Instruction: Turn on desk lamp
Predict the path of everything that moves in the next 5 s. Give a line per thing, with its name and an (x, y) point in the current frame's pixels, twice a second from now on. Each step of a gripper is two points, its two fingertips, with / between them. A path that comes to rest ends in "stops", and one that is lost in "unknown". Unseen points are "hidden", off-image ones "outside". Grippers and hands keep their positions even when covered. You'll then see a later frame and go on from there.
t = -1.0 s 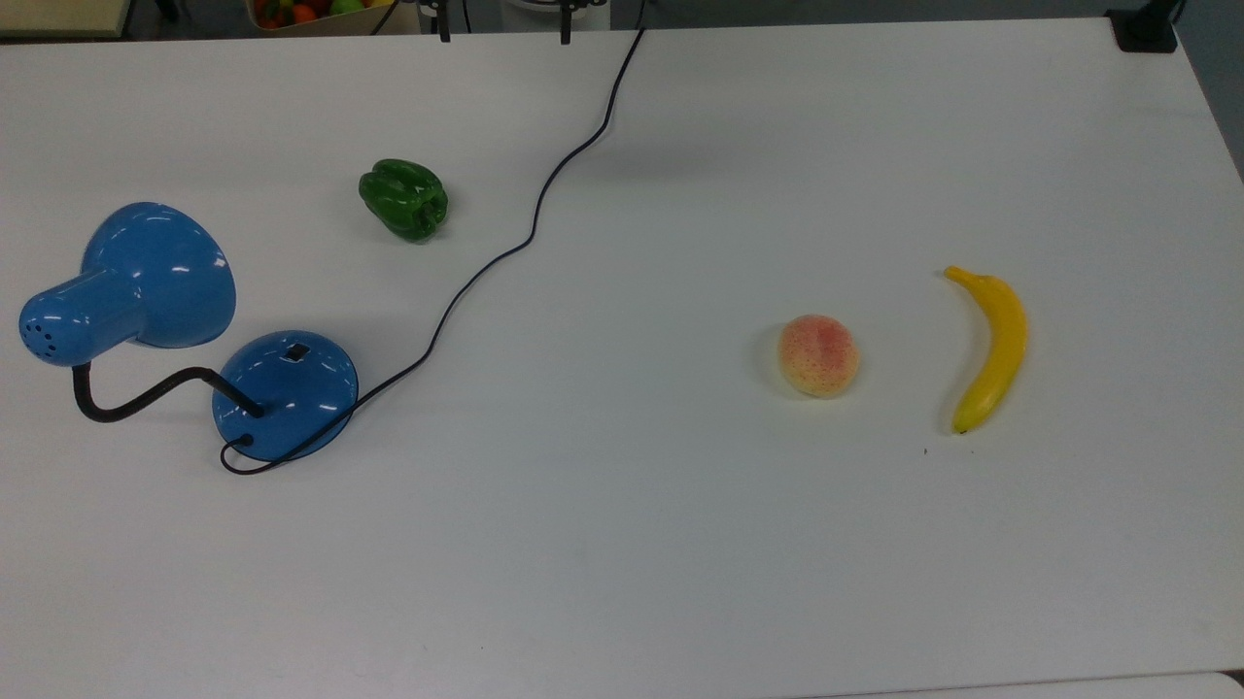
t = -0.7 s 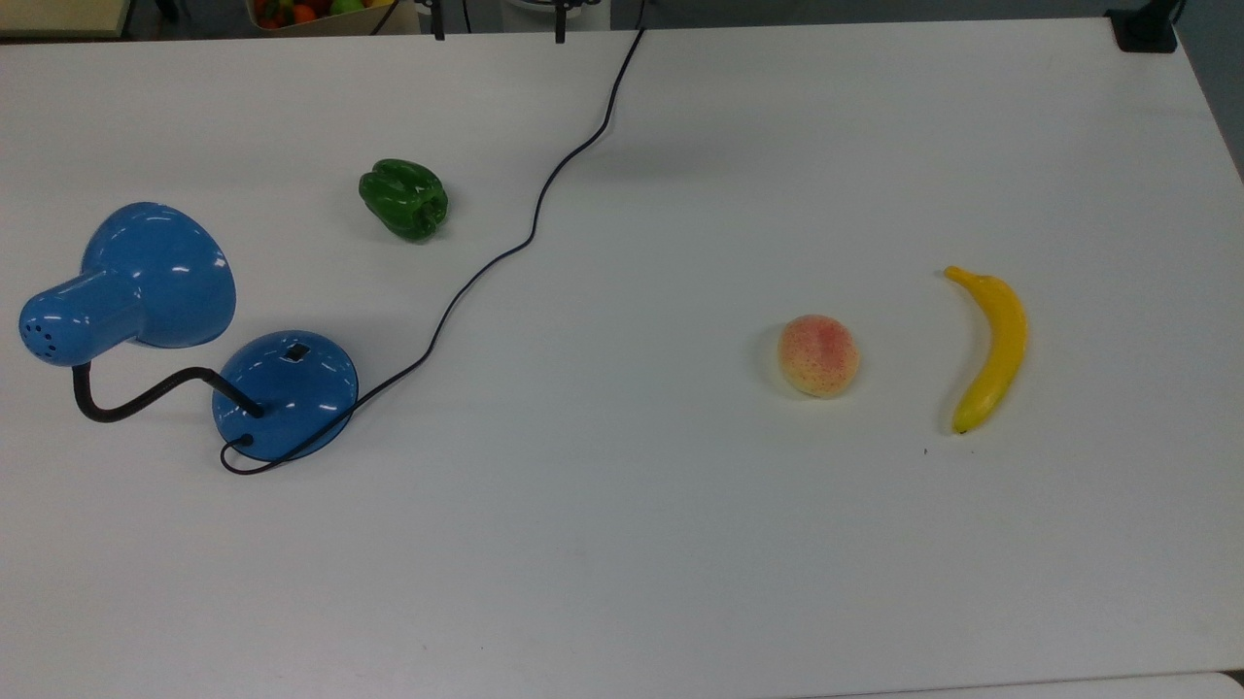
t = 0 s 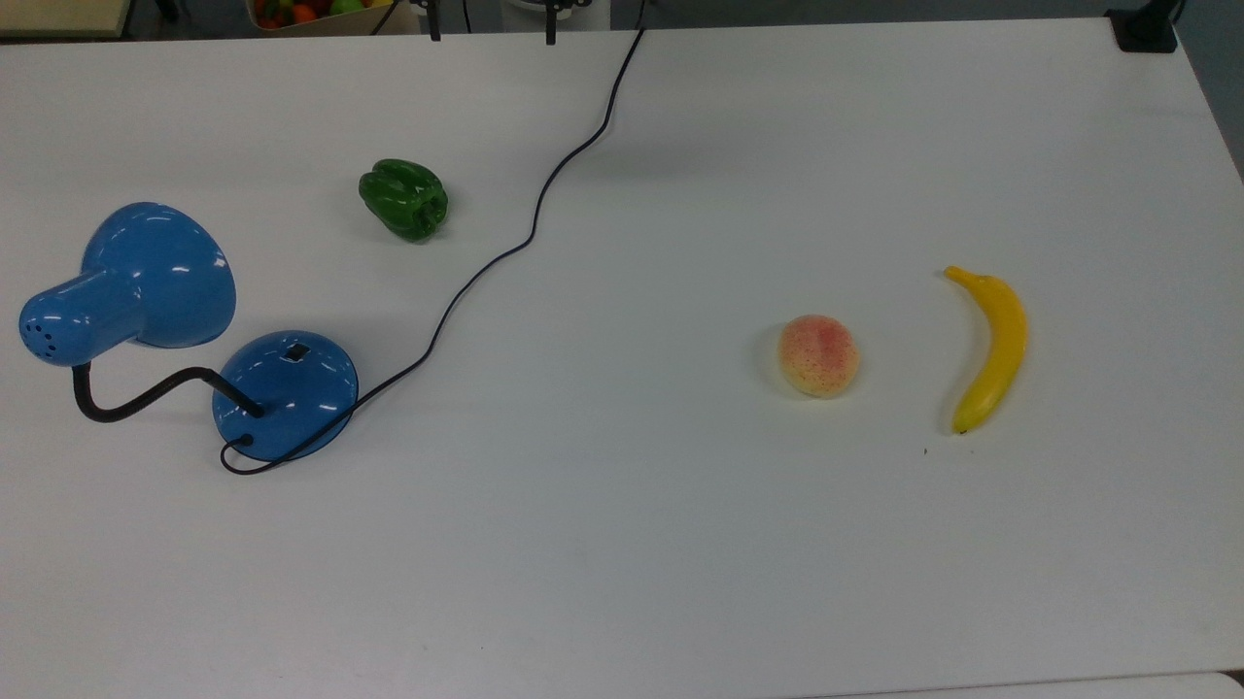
gripper: (440, 34)/(547, 37) (478, 46)/(511, 47) (494, 47)/(495, 47) (471, 72)/(472, 72) (436, 161)/(437, 161) (394, 230)/(394, 230) (353, 284)/(354, 285) (313, 316)/(314, 317) (299, 337)/(300, 337) (291, 347)/(292, 347) (286, 352)/(287, 353)

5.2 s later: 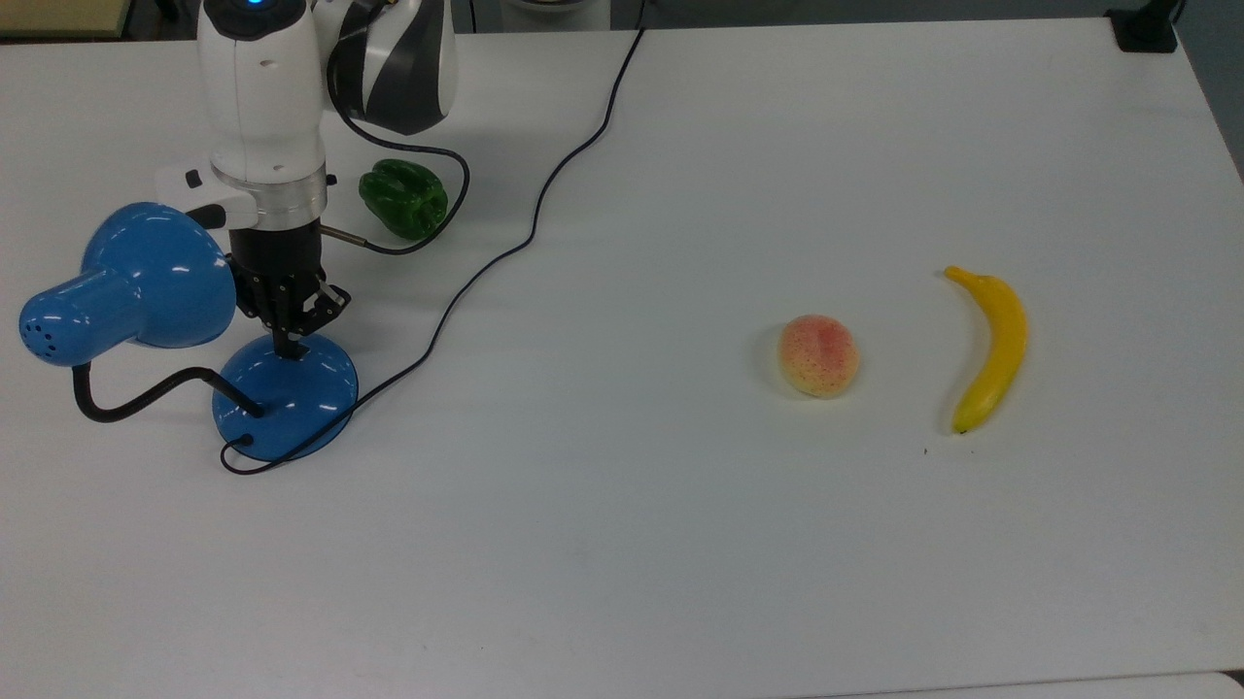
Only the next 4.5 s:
gripper: (287, 353)/(288, 353) (286, 355)/(287, 356) (285, 359)/(285, 359) (284, 360)/(285, 360) (287, 347)/(287, 348) (351, 275)/(351, 276) (455, 186)/(456, 186) (511, 88)/(512, 88) (485, 52)/(500, 53) (453, 23)/(549, 31)

